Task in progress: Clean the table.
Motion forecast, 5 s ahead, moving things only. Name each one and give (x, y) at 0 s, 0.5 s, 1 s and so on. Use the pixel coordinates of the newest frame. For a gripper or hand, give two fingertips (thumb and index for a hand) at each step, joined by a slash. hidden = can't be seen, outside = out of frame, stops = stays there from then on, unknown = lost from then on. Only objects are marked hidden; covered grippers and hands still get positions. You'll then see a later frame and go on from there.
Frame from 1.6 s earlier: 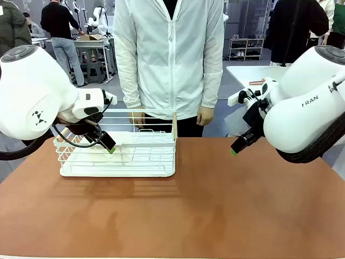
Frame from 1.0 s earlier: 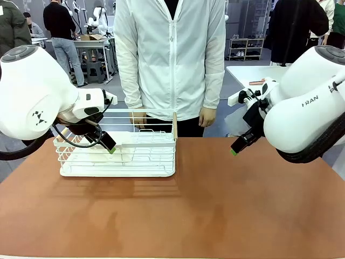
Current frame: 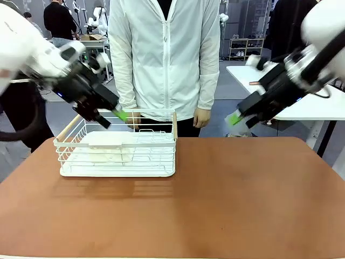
pink-handled lint roller: (264, 81) (264, 81) (264, 81) (264, 81) (264, 81) (265, 79) (267, 74) (268, 69) (248, 65) (213, 62) (213, 81)
hand on the left: (140, 125)/(137, 131) (139, 125)/(137, 131) (138, 125)/(137, 131) (139, 125)/(137, 132) (146, 128)/(143, 133) (169, 123)/(165, 128) (202, 105)/(198, 111) (235, 86)/(231, 93) (235, 73)/(232, 80) (213, 63)/(212, 69) (173, 94)/(171, 100)
hand on the right: (194, 125)/(197, 128) (194, 125)/(197, 128) (194, 125)/(197, 128) (194, 123)/(197, 126) (199, 115)/(202, 118) (213, 100)/(216, 102) (234, 85)/(237, 86) (254, 70)/(258, 70) (244, 65)/(248, 67) (215, 67)/(216, 73) (217, 82)/(213, 89)
robot's left gripper: (132, 130)/(116, 133) (83, 88)/(77, 109) outside outside stops
robot's right gripper: (245, 132)/(227, 132) (285, 110)/(285, 83) outside outside stops

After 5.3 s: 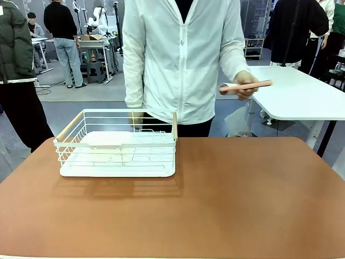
pink-handled lint roller: (241, 87) (264, 97) (267, 97) (264, 96) (261, 95) stops
hand on the right: (252, 84)/(240, 94) (272, 91)/(264, 102) (275, 92)/(265, 102) (272, 90)/(262, 101) (268, 89)/(258, 100) (266, 88)/(257, 99) (266, 87)/(256, 98) (266, 88)/(256, 99) stops
robot's right gripper: outside outside outside outside outside (338, 93)/(327, 55) (309, 102)/(298, 69) (294, 103)/(285, 73) (281, 104)/(274, 75) (278, 106)/(271, 77) (271, 96)/(269, 91)

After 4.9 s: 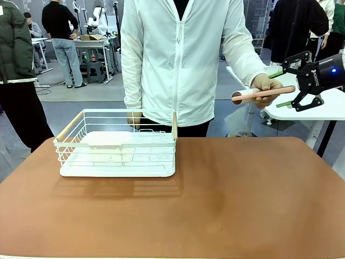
white wire dish rack: (119, 145) (119, 145) (119, 145) (119, 145) (119, 145) (119, 145) (119, 144) (121, 137) (137, 110) (155, 87) (161, 86)
hand on the left: (140, 124)/(138, 129) (139, 124)/(138, 129) (139, 124)/(137, 129) (138, 124)/(136, 130) (124, 124)/(121, 130) (92, 123)/(85, 129) (82, 127)/(72, 133) (87, 123)/(76, 130) (105, 100)/(95, 108) (122, 82)/(113, 90) (127, 82)/(118, 89)
hand on the right: (266, 90)/(256, 100) (265, 90)/(256, 101) (267, 90)/(258, 104) (240, 109)/(232, 118) (206, 124)/(203, 129) (193, 127)/(194, 134) (176, 128)/(182, 140) (171, 123)/(178, 138) (186, 102)/(193, 117) (199, 85)/(206, 97) (199, 83)/(207, 91)

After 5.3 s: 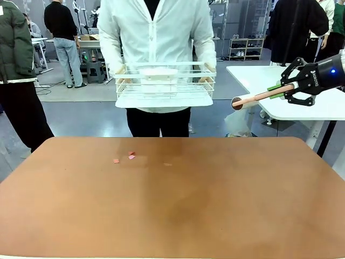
white wire dish rack: (165, 85) (154, 84) (161, 82) (167, 83) (168, 84) (167, 84) (166, 84) stops
pink-handled lint roller: (258, 98) (230, 106) (199, 125) (196, 130) (192, 130) (175, 134) (164, 139) (158, 147) (149, 150) (140, 152) (130, 154)
hand on the left: (130, 81)/(122, 88) (118, 76)/(112, 84) (129, 78)/(121, 85) (136, 80)/(128, 86) (137, 80)/(129, 86) (136, 80)/(128, 86) (135, 80)/(126, 86) stops
hand on the right: (199, 81)/(207, 88) (188, 76)/(194, 85) (196, 78)/(202, 85) (201, 81)/(208, 87) (203, 81)/(209, 87) (201, 82)/(208, 87) stops
robot's right gripper: (271, 97)/(269, 91) (249, 100)/(246, 95) (213, 120)/(210, 116) (207, 127)/(204, 123) (206, 127)/(203, 122) (186, 129)/(183, 125) (176, 134)/(173, 131) (170, 143)/(167, 140) (166, 150)/(163, 146) (155, 151)/(152, 147) (144, 151)/(140, 148)

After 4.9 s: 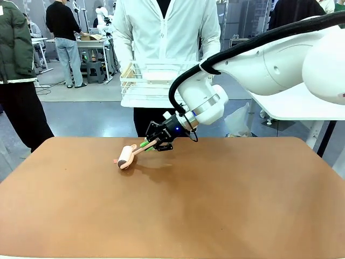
pink-handled lint roller: (133, 154) (121, 154) (112, 154) (108, 148) (130, 133) (173, 132) (191, 133) (190, 133) (181, 134) (172, 139) (166, 142)
robot's right gripper: (146, 151)/(143, 148) (133, 152)/(129, 148) (123, 151)/(119, 148) (120, 145)/(116, 141) (138, 129)/(135, 124) (189, 128)/(185, 124) (205, 128)/(201, 124) (201, 129)/(198, 126) (193, 129)/(190, 125) (183, 135)/(180, 131) (178, 137)/(174, 134)

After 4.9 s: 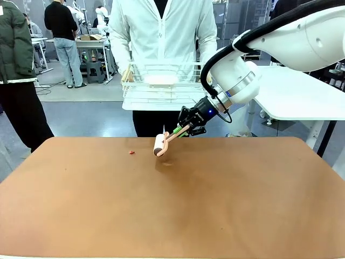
pink-handled lint roller: (167, 141) (164, 146) (161, 148) (148, 148) (133, 149) (128, 146) (132, 136) (147, 128) (168, 126) (205, 126) (253, 128)
red paper scrap: (132, 153) (132, 153) (132, 153) (130, 152) (124, 149) (124, 145) (128, 135) (142, 128) (164, 127) (201, 128) (248, 131)
robot's right gripper: (178, 137)/(175, 133) (175, 140)/(172, 137) (174, 143)/(170, 139) (161, 144)/(158, 140) (142, 145)/(139, 142) (138, 144)/(134, 141) (142, 128)/(139, 125) (148, 127)/(145, 123) (160, 125)/(156, 121) (224, 111)/(219, 109) (276, 114)/(270, 114)

